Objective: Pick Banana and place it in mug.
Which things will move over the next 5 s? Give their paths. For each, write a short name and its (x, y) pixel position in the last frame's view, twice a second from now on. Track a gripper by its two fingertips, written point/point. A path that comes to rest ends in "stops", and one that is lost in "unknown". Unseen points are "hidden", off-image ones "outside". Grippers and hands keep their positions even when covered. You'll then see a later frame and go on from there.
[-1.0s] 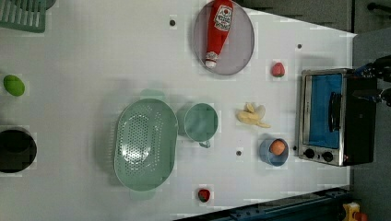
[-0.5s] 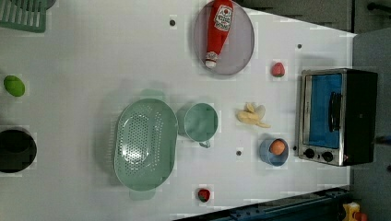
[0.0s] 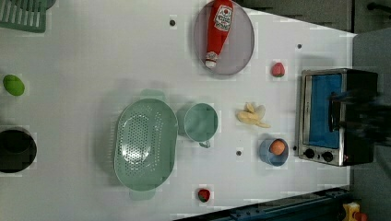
peeled toy banana: (252, 116) (252, 116) (252, 116) (254, 116) (281, 113) (308, 110) (329, 111) (291, 131) (242, 136) (225, 135) (211, 132)
black robot gripper: (331, 98)/(336, 123) (265, 119)/(280, 138) (252, 107)/(265, 126) (244, 117)/(257, 133) (271, 115)/(282, 128) (298, 112)/(307, 123) (320, 114)/(327, 124) (280, 134)/(289, 144) (232, 139)/(241, 148) (215, 135)/(224, 145) (219, 128)/(229, 143)

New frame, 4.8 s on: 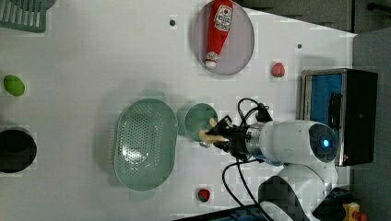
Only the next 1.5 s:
peeled toy banana: (214, 134) (208, 127) (202, 121) (199, 118)
black robot gripper: (205, 133)/(214, 144) (240, 121)/(251, 141) (275, 110)/(288, 138) outside

